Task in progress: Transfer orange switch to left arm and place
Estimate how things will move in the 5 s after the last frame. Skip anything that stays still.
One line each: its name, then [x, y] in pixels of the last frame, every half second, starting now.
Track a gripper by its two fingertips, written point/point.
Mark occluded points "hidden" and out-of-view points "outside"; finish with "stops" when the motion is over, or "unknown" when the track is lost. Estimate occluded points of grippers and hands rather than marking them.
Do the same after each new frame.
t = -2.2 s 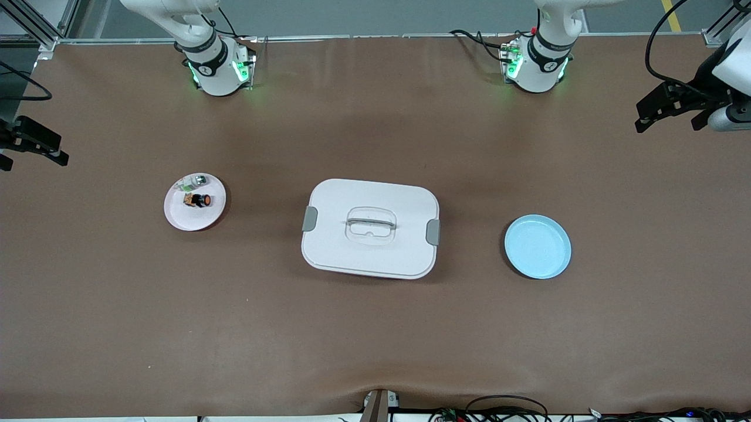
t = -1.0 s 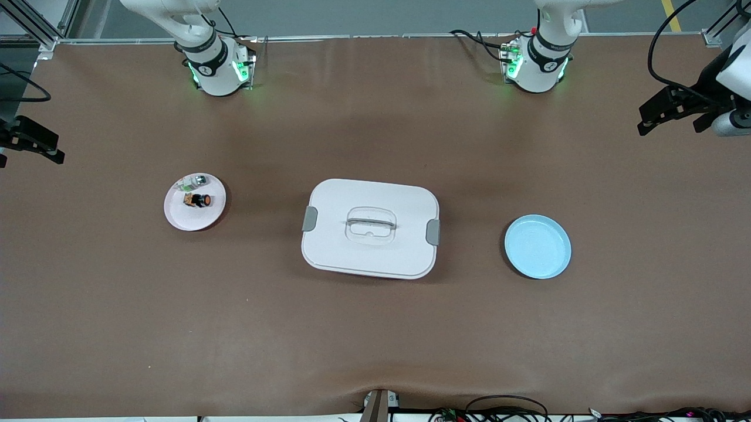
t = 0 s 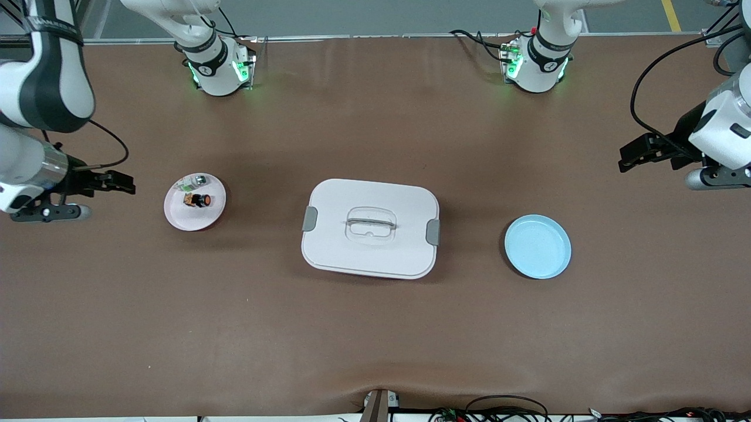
robot's right gripper: [92, 192]/[131, 190] [132, 192]/[164, 191] [149, 197]/[180, 197] [166, 202]/[196, 202] [172, 202]/[202, 202] [169, 200]/[198, 200] [171, 201]/[200, 201] [174, 203]/[203, 203] [176, 202]/[205, 202] [179, 202]/[206, 202] [182, 202]/[204, 202]

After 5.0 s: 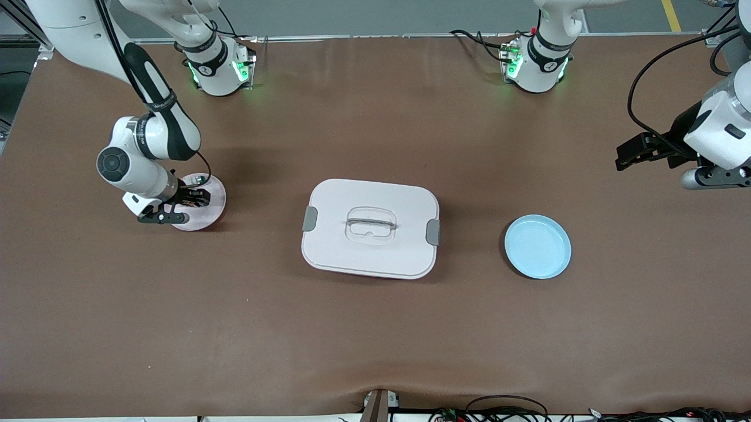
orange and black switch: [197, 200] [197, 200] [198, 190] [200, 180] [210, 165] [261, 150] [312, 147] [362, 147] [398, 154] [421, 157] [422, 159]
robot's left gripper: [620, 167]/[667, 164] [622, 174]/[670, 171] [620, 175]/[668, 173] [602, 174]/[646, 173] [582, 174]/[622, 166] [550, 169]/[588, 157] [539, 171]/[576, 160] [537, 175]/[574, 163] [512, 176]/[545, 167] [476, 151]/[509, 144] [425, 145]/[461, 149]
robot's right gripper: [182, 202]/[204, 202] [183, 201]/[204, 201] [172, 201]/[195, 200] [170, 190]/[196, 191] [180, 163]/[210, 168] [245, 141]/[271, 153] [300, 138]/[322, 157] [359, 144]/[375, 167] [397, 152]/[408, 178] [422, 157]/[431, 183] [422, 158]/[431, 184]

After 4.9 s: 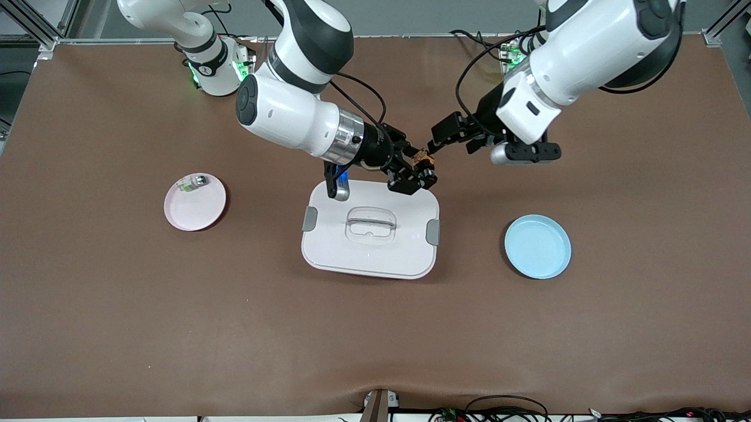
orange and black switch: [422, 158] [422, 159] [422, 159] [422, 160] [422, 161] [422, 162] [425, 165] [445, 185] [503, 202] [538, 219] [555, 232]
robot's left gripper: [431, 148]/[466, 149] [422, 155]/[455, 159] [414, 157]/[442, 161] [415, 165]/[442, 172] [409, 163]/[429, 169] [411, 167]/[425, 170] [411, 167]/[425, 171] [424, 176]/[438, 179] [486, 194]/[499, 195] [530, 209]/[544, 215] [557, 224]/[567, 234]
robot's right gripper: [422, 158]/[430, 184] [422, 158]/[431, 184] [422, 158]/[431, 184] [422, 158]/[431, 184] [422, 158]/[431, 184] [422, 159]/[430, 185] [422, 159]/[430, 186] [416, 157]/[426, 192] [381, 149]/[397, 183] [306, 148]/[333, 173] [249, 152]/[281, 165]

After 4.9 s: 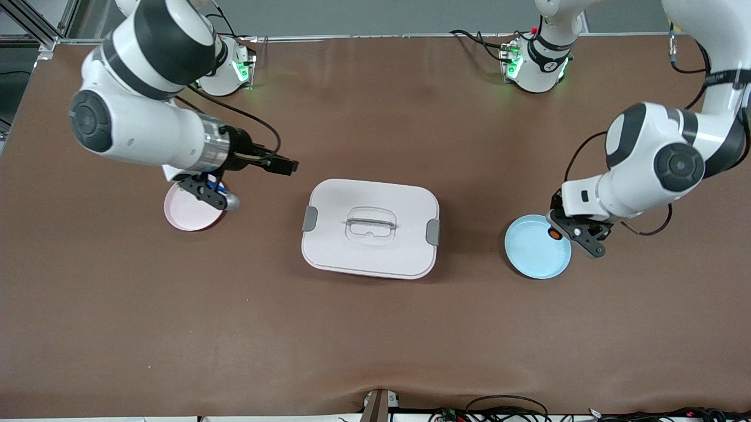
orange and black switch: [556, 230] [550, 238] [546, 244] [540, 244] stops
robot's left gripper: [555, 219]/[566, 229] [551, 231]/[558, 242] [549, 241]/[553, 253] [543, 237]/[544, 249] [539, 235]/[540, 252] [544, 231]/[556, 263] [568, 229]/[598, 259] [578, 203]/[617, 221] [591, 197]/[635, 202] [577, 192]/[621, 191] [614, 192]/[656, 186]
robot's right gripper: [263, 150]/[295, 165] [204, 167]/[238, 174] [163, 188]/[198, 189] [136, 192]/[174, 190] [120, 184]/[159, 182] [93, 180]/[134, 180] [50, 176]/[94, 177] [18, 161]/[66, 164] [27, 156]/[74, 158] [33, 152]/[80, 153] [34, 152]/[81, 153]

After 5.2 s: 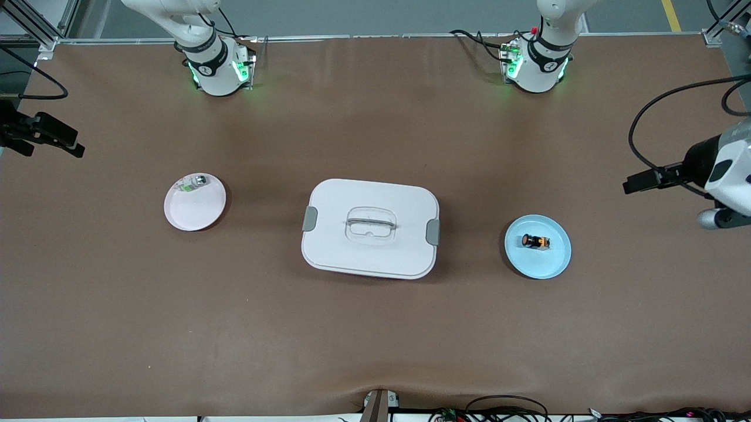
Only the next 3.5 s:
robot's left gripper: [627, 188]/[670, 180] [631, 153]/[677, 145] [626, 144]/[673, 137] [630, 145]/[677, 140] [631, 144]/[679, 141] [630, 145]/[677, 142] [630, 147]/[678, 144] [617, 149]/[664, 147]

